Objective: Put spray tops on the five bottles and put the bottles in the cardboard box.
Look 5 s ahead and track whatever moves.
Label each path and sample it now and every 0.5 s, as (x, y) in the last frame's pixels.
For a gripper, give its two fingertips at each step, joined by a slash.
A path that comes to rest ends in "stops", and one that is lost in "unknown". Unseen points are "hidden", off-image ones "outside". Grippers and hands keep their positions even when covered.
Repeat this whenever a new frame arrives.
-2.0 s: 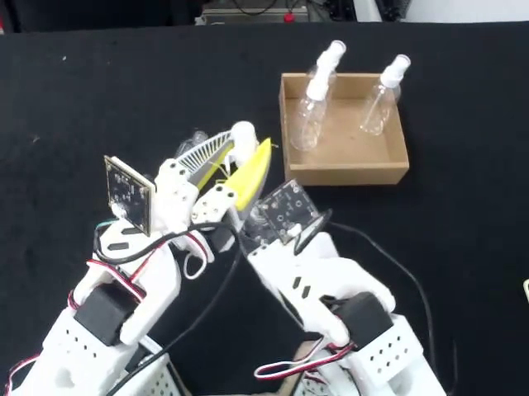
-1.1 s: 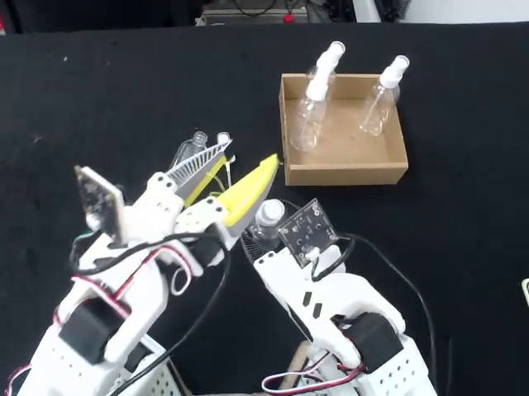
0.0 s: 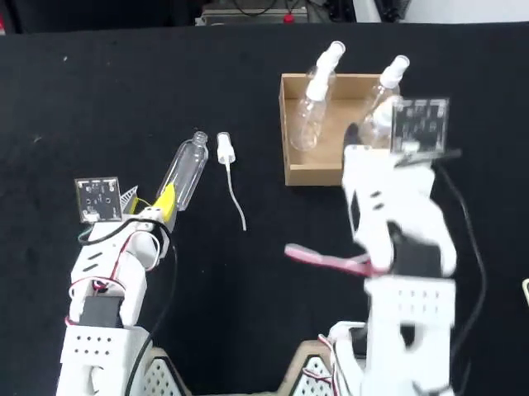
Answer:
clear bottle with spray top: (379, 125) (373, 107) (362, 106) (350, 106) (341, 108) stops
clear bottle with spray top: (311, 112) (311, 112) (311, 112) (308, 110) (304, 107) stops
right gripper: (353, 125)/(395, 128) (355, 105)/(390, 108) (345, 102)/(380, 104) (334, 100)/(368, 102) (324, 100)/(358, 102) (324, 99)/(358, 101) (324, 99)/(358, 101) (325, 99)/(359, 101) (324, 99)/(359, 101) (324, 99)/(360, 101) (326, 105)/(379, 106)

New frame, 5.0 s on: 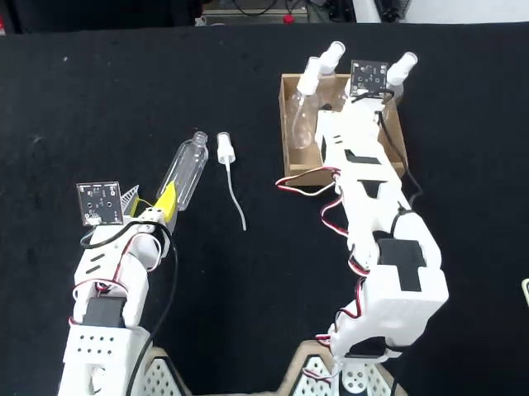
left gripper: (138, 185)/(174, 182) (138, 185)/(174, 182) (138, 185)/(174, 182) (138, 185)/(174, 182) (138, 185)/(174, 182) (138, 185)/(174, 182) (138, 185)/(174, 182) (138, 185)/(174, 182) (138, 185)/(174, 182) (133, 186)/(168, 182) (125, 187)/(158, 181)
right gripper: (326, 105)/(379, 106) (326, 105)/(379, 106) (326, 105)/(379, 106) (326, 105)/(379, 106) (326, 105)/(379, 106) (326, 105)/(381, 106) (327, 108)/(381, 115) (328, 109)/(382, 117) (329, 108)/(383, 118) (328, 122)/(382, 129) (324, 144)/(379, 147)

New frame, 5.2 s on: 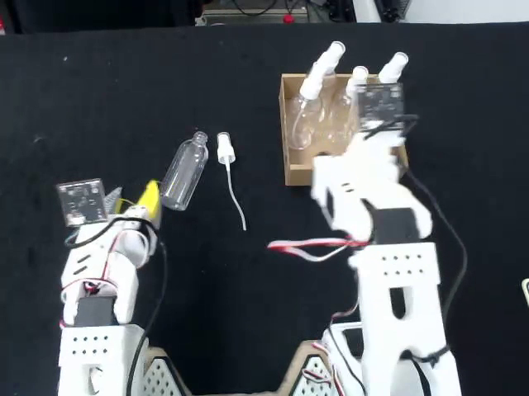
clear open bottle: (184, 172) (184, 172) (184, 172) (184, 172) (185, 175) (218, 199) (324, 225) hidden hidden hidden hidden
left gripper: (122, 187)/(155, 181) (55, 185)/(83, 163) (43, 188)/(69, 166) (41, 189)/(68, 167) (41, 189)/(68, 167) (41, 189)/(68, 167) (48, 186)/(75, 164) stops
right gripper: (322, 153)/(378, 154) (195, 172)/(241, 157) (168, 180)/(211, 177) (167, 171)/(207, 177) (171, 167)/(202, 176) (201, 200)/(232, 189) (308, 226)/(341, 216) (374, 236)/(404, 237) (440, 245)/(467, 259) (477, 247)/(502, 265) (495, 243)/(519, 261)

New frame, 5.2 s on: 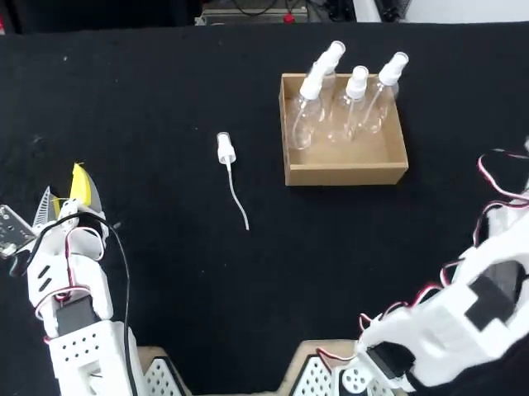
right gripper: (502, 241)/(526, 260) (504, 229)/(527, 247) (461, 203)/(492, 221) (450, 206)/(480, 224) (447, 215)/(478, 233) (445, 221)/(476, 239) (445, 231)/(475, 251) (446, 242)/(474, 265) (447, 250)/(473, 276) (447, 249)/(474, 274) (447, 245)/(474, 269)

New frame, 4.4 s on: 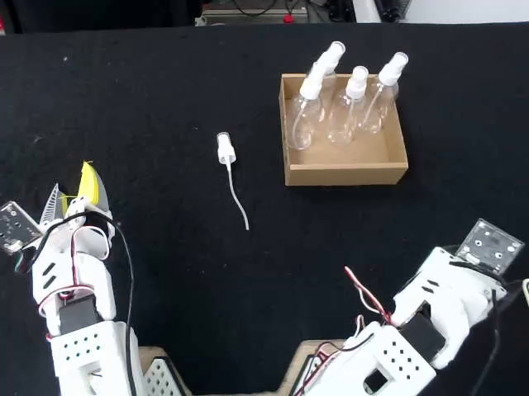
clear open bottle: hidden hidden hidden hidden hidden hidden hidden (399, 214) (346, 203) (335, 202) (334, 203)
left gripper: (57, 183)/(85, 162) (57, 183)/(85, 162) (57, 183)/(85, 162) (57, 183)/(85, 162) (59, 185)/(86, 164) (107, 189)/(138, 180) (156, 194)/(190, 196) (164, 193)/(197, 195) (171, 181)/(204, 184) (187, 163)/(218, 164) (214, 180)/(249, 184)
right gripper: (447, 249)/(474, 275) (447, 246)/(474, 270) (444, 245)/(472, 267) (445, 241)/(474, 262) (446, 239)/(475, 261) (448, 236)/(479, 255) (439, 226)/(473, 242) (386, 203)/(425, 207) (329, 197)/(379, 188) (317, 197)/(368, 186) (316, 198)/(367, 188)

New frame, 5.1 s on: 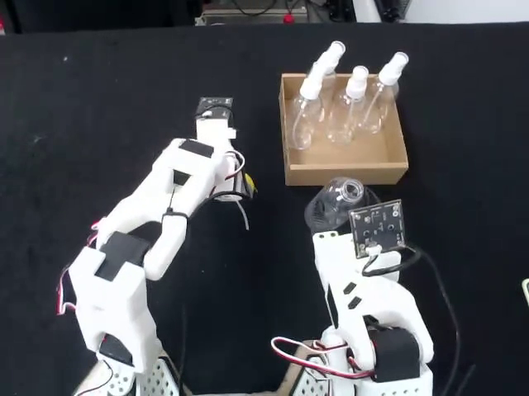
white spray top with tube: (229, 167) (229, 167) (212, 177) (164, 199) (136, 212) (136, 215) (136, 215) (136, 214) (129, 208) (155, 160) (180, 111)
left gripper: (220, 185)/(255, 191) (216, 169)/(247, 173) (206, 178)/(221, 181) (148, 208)/(172, 213) (115, 201)/(144, 208) (131, 197)/(160, 205) (131, 197)/(161, 206) (136, 193)/(169, 201) (137, 190)/(151, 194) (158, 138)/(176, 140) (179, 86)/(202, 86)

